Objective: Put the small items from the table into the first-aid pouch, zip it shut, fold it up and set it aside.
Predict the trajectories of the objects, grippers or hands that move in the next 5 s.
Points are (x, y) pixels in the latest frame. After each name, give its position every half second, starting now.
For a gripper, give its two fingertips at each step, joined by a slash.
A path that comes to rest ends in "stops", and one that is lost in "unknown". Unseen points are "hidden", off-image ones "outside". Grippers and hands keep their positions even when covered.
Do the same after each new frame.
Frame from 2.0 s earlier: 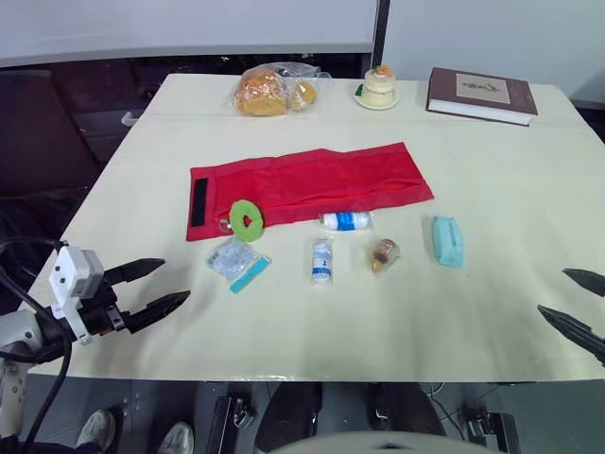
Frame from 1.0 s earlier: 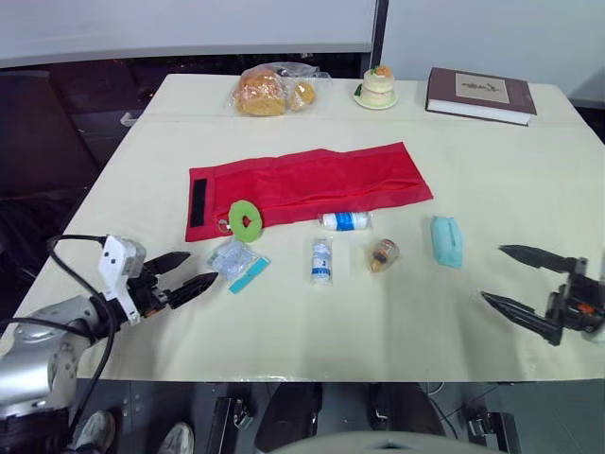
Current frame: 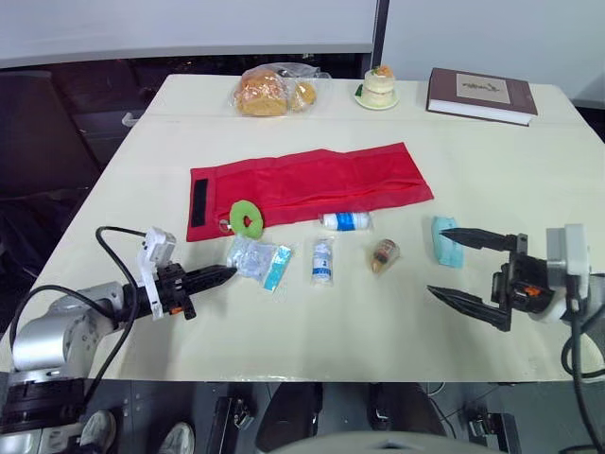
red first-aid pouch: (308, 188) (308, 188) (306, 188) (304, 187) (302, 188) (302, 188) (305, 188) (307, 186) (344, 185) (401, 184) (402, 184)
green plush ring keychain: (247, 220) (247, 220) (245, 220) (242, 221) (240, 222) (238, 224) (235, 227) (239, 230) (276, 238) (324, 240) (320, 239)
clear packet with blue strip: (259, 261) (314, 238) (339, 239) (356, 238) (373, 230) (387, 219) (391, 216) (393, 212) (391, 212) (376, 219) (363, 217)
white bandage roll with blue band: (346, 221) (346, 221) (344, 221) (342, 221) (340, 221) (341, 221) (342, 221) (342, 221) (346, 222) (368, 230) (367, 231)
left gripper: (235, 269)/(237, 270) (285, 241)/(286, 245) (311, 236)/(312, 240) (324, 223)/(327, 230) (276, 183)/(292, 203) (206, 173)/(238, 199) (200, 195)/(227, 221) (231, 207)/(235, 211) (274, 200)/(277, 203) (333, 196)/(335, 200) (333, 192)/(335, 196)
right gripper: (439, 233)/(426, 287) (388, 216)/(373, 256) (367, 231)/(362, 248) (358, 239)/(358, 241) (375, 231)/(374, 234) (389, 221)/(388, 224) (392, 218)/(391, 221) (392, 215)/(391, 218) (391, 214)/(390, 217) (376, 219)/(375, 222) (364, 215)/(362, 218)

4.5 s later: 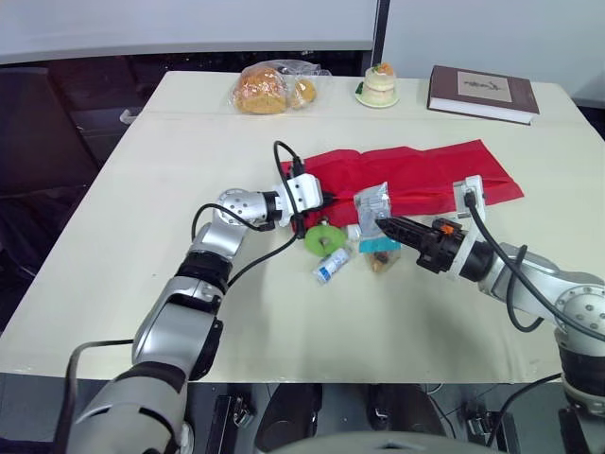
red first-aid pouch: (401, 184) (402, 184) (402, 184) (400, 182) (394, 176) (389, 173) (391, 174) (393, 182) stops
green plush ring keychain: (324, 240) (320, 239) (316, 239) (313, 239) (307, 237) (309, 234) (312, 237) (318, 248) (320, 253) stops
clear packet with blue strip: (376, 219) (363, 217) (349, 215) (337, 213) (329, 204) (333, 194) (335, 193) (336, 201) (337, 204) (337, 203) (332, 193)
white bandage roll with blue band: (368, 230) (367, 231) (365, 232) (362, 232) (357, 225) (353, 220) (350, 222) (355, 229) stops
wrapped gauze roll with printed label: (332, 265) (329, 262) (327, 260) (323, 261) (319, 261) (319, 259) (321, 261) (325, 270) stops
small brown item in clear wrapper: (383, 256) (379, 256) (376, 256) (368, 252) (358, 243) (352, 236) (353, 236) (361, 245) stops
right gripper: (376, 219)/(375, 222) (364, 215)/(362, 218) (351, 212)/(349, 214) (339, 208)/(337, 211) (332, 198)/(331, 201) (339, 190)/(337, 193) (340, 190)/(338, 193) (338, 198)/(336, 201) (339, 206)/(338, 209) stops

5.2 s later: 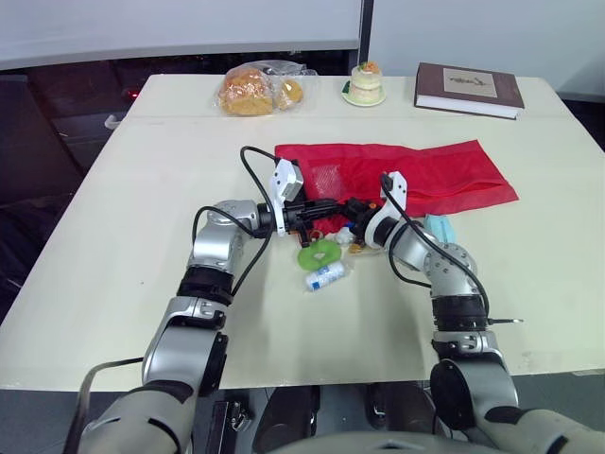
red first-aid pouch: (391, 184) (394, 178) (396, 172) (385, 173) (364, 180) (344, 187) (322, 188) (320, 188) (324, 188) stops
green plush ring keychain: (320, 254) (325, 254) (331, 253) (322, 250) (301, 247) (281, 243) (251, 241) (246, 239) stops
clear packet with blue strip: (329, 187) (329, 188) (330, 189) (314, 191) (287, 193) (261, 196) (238, 195) (235, 194) hidden hidden hidden
white bandage roll with blue band: (354, 231) (357, 230) (361, 230) (353, 231) (339, 232) (324, 234) (316, 238) stops
wrapped gauze roll with printed label: (326, 275) (329, 278) (332, 280) (337, 291) (342, 308) (347, 325) stops
small brown item in clear wrapper: (362, 246) (366, 246) (371, 247) (372, 246) (371, 246) (371, 245) (372, 245) stops
left gripper: (342, 203)/(343, 207) (344, 203)/(345, 206) (345, 203)/(346, 206) (328, 202)/(329, 205) (299, 201)/(300, 203) (269, 200)/(270, 202) (248, 200)/(249, 203) (248, 180)/(261, 206) (290, 169)/(303, 202) (304, 182)/(309, 195) (305, 187)/(307, 190)
right gripper: (338, 204)/(337, 208) (342, 202)/(341, 206) (346, 200)/(345, 203) (363, 199)/(357, 209) (388, 199)/(373, 219) (413, 200)/(389, 230) (454, 202)/(425, 240) (465, 203)/(434, 244) (461, 200)/(428, 239) (461, 202)/(426, 239) (428, 209)/(396, 248)

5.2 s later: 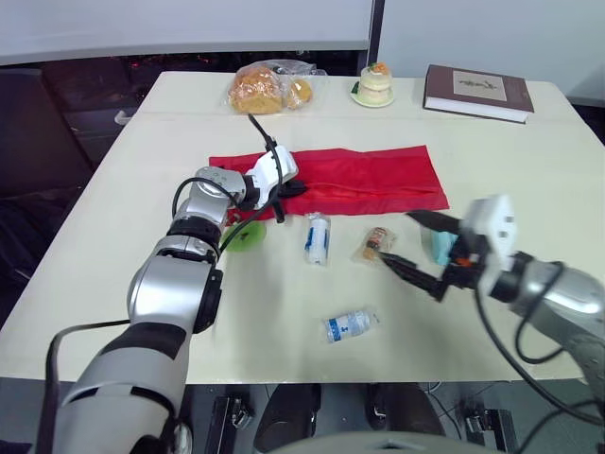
red first-aid pouch: (325, 187) (326, 186) (327, 185) (332, 184) (345, 191) (351, 194) (351, 195) (351, 195) (347, 195) stops
green plush ring keychain: (245, 236) (242, 236) (241, 237) (243, 240) (247, 249) (251, 256) (252, 260) (252, 261) (252, 258) (252, 254) (254, 253)
white bandage roll with blue band: (318, 238) (317, 238) (318, 228) (330, 210) (344, 211) (346, 196) (345, 185) (346, 186) (342, 186) stops
left gripper: (305, 186)/(307, 189) (308, 188)/(310, 191) (310, 189)/(312, 192) (316, 187)/(318, 190) (328, 187)/(329, 191) (335, 195)/(336, 199) (337, 200)/(337, 204) (337, 201)/(337, 204) (330, 199)/(331, 202) (321, 198)/(322, 201) (323, 199)/(324, 202)
right gripper: (406, 213)/(377, 253) (345, 233)/(317, 259) (326, 243)/(316, 251) (335, 232)/(332, 236) (348, 232)/(346, 235) (351, 214)/(348, 217) (348, 200)/(345, 204) (349, 205)/(346, 209) (404, 195)/(398, 220) (472, 179)/(461, 232) (510, 192)/(520, 260)

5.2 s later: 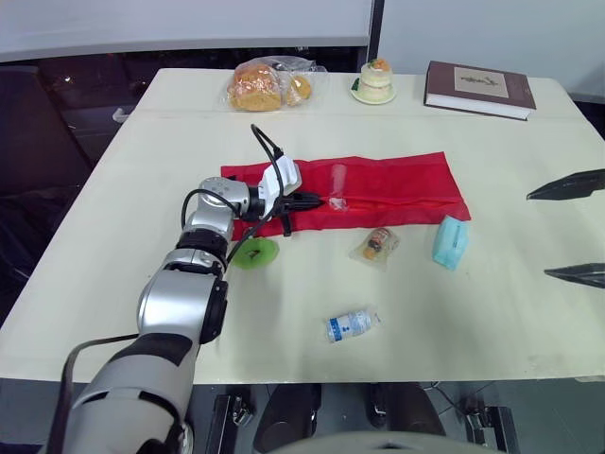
red first-aid pouch: (343, 196) (346, 196) (348, 197) (348, 197) (348, 197) (351, 197) (356, 197) (360, 196) (362, 195) stops
green plush ring keychain: (254, 253) (257, 252) (258, 252) (258, 252) (258, 252) (259, 252) (261, 252) (261, 253) (260, 255) (261, 259) (265, 263)
white bandage roll with blue band: (338, 186) (340, 187) (343, 188) (343, 188) (343, 188) (346, 188) (351, 188) stops
wrapped gauze roll with printed label: (350, 324) (351, 324) (354, 323) (354, 323) (356, 309) (365, 262) (376, 224) (389, 214) (390, 208) (374, 199) (370, 193)
small brown item in clear wrapper: (376, 245) (378, 245) (380, 245) (380, 245) (380, 245) (380, 246) (382, 244) (387, 241) stops
left gripper: (323, 200)/(324, 202) (326, 200)/(327, 203) (328, 201)/(329, 204) (328, 201)/(329, 204) (329, 201)/(330, 204) (333, 201)/(334, 205) (339, 201)/(340, 205) (344, 201)/(345, 204) (349, 200)/(350, 202) (352, 200)/(353, 202) (354, 200)/(355, 202)
right gripper: (526, 197)/(544, 271) (438, 247)/(448, 309) (373, 285)/(382, 337) (356, 298)/(364, 336) (364, 301)/(364, 312) (374, 261)/(373, 268) (384, 227)/(382, 232) (394, 216)/(392, 220) (392, 208)/(392, 212) (374, 199)/(373, 204) (366, 198)/(366, 203)

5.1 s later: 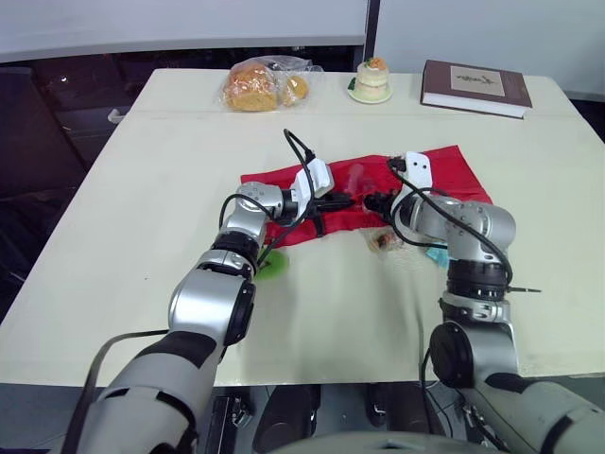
red first-aid pouch: (365, 195) (365, 195) (365, 195) (367, 195) (366, 194) (364, 193) (361, 192) (359, 191) (356, 190) (372, 194) (378, 197)
green plush ring keychain: (266, 264) (266, 264) (266, 264) (267, 263) (268, 260) (270, 258) (270, 254) (270, 248) (269, 242) (277, 246) (281, 249)
white bandage roll with blue band: (354, 184) (354, 184) (354, 184) (356, 184) (354, 184) (352, 184) (349, 183) (346, 182) (343, 181) (360, 183) (369, 186)
wrapped gauze roll with printed label: (369, 192) (372, 197) (372, 194) (374, 184) (372, 183) (370, 181) (367, 180) (364, 179) (360, 179) (379, 182) (388, 184)
left gripper: (354, 200)/(355, 202) (354, 200)/(355, 202) (355, 200)/(356, 203) (356, 199)/(357, 203) (352, 197)/(353, 200) (349, 195)/(350, 198) (345, 194)/(346, 197) (341, 194)/(342, 197) (337, 194)/(338, 197) (357, 199)/(358, 202) (366, 204)/(367, 207)
right gripper: (365, 198)/(364, 202) (375, 202)/(374, 206) (382, 211)/(381, 214) (387, 202)/(384, 209) (442, 203)/(434, 228) (497, 205)/(483, 248) (515, 209)/(498, 258) (508, 214)/(489, 264) (501, 219)/(480, 269) (426, 226)/(417, 269) (403, 227)/(398, 268)

